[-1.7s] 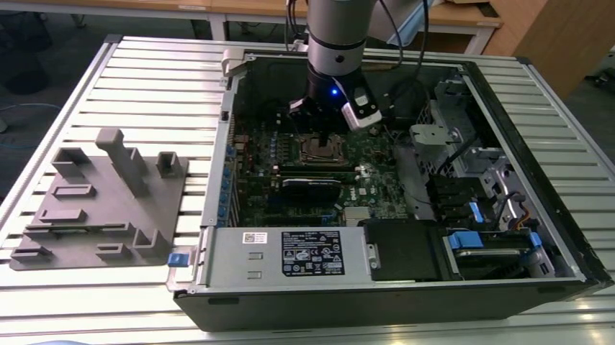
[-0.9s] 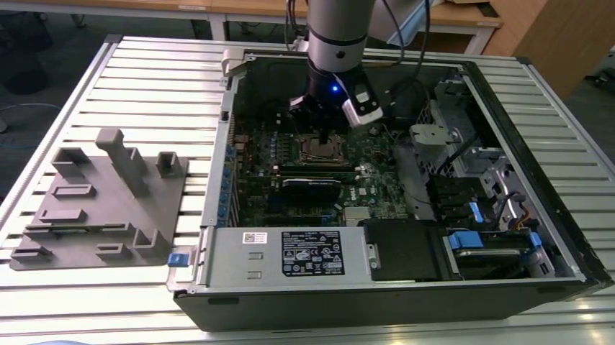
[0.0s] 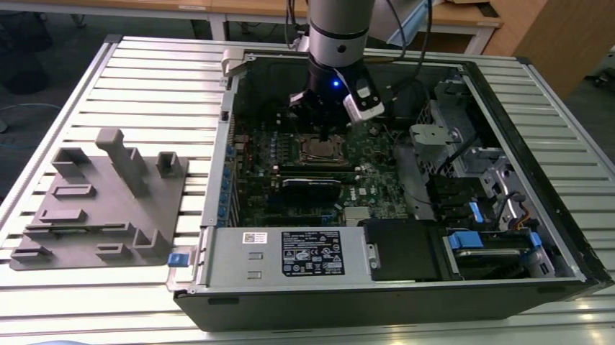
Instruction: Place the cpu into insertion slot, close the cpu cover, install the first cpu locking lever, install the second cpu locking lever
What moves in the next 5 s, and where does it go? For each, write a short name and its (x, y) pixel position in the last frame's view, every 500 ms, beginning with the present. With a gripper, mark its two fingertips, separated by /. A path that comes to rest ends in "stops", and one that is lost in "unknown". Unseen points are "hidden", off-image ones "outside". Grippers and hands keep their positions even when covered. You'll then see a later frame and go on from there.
gripper: (323, 140)/(323, 140) (321, 140)/(321, 140) (315, 141)/(315, 141) (309, 141)/(308, 141) (307, 141)/(307, 141) (308, 138)/(307, 138) (308, 136)/(308, 136) (307, 135)/(307, 135) (303, 136)/(303, 136) stops

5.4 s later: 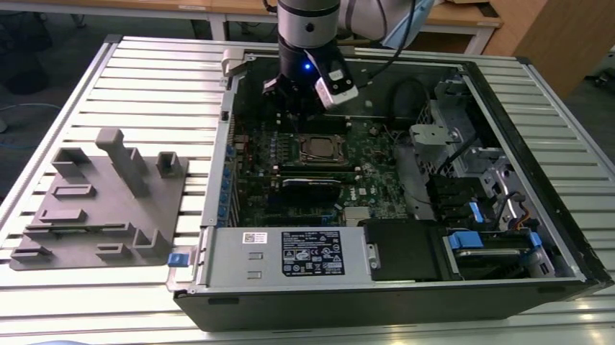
gripper: (303, 131)/(303, 131) (303, 131)/(303, 131) (299, 131)/(299, 131) (292, 131)/(292, 131) (291, 131)/(290, 131) (291, 131)/(290, 131) (291, 128)/(290, 128) (291, 128)/(290, 128) (289, 128)/(289, 128) stops

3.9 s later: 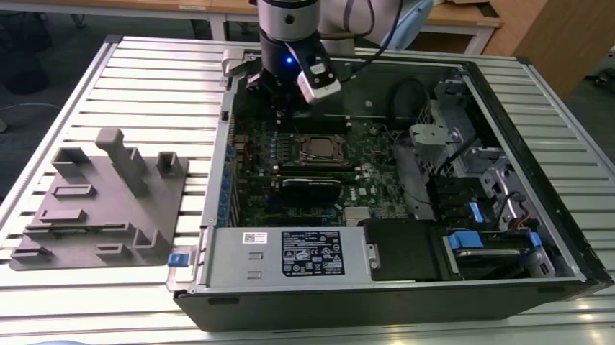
gripper: (290, 128)/(290, 128) (286, 128)/(285, 128) (285, 126)/(285, 126) (284, 124)/(284, 124) (282, 123)/(282, 123) (281, 122)/(280, 122) (280, 120)/(280, 120) (280, 118)/(280, 118) (280, 117)/(280, 117) (283, 116)/(282, 116) (288, 116)/(287, 116)

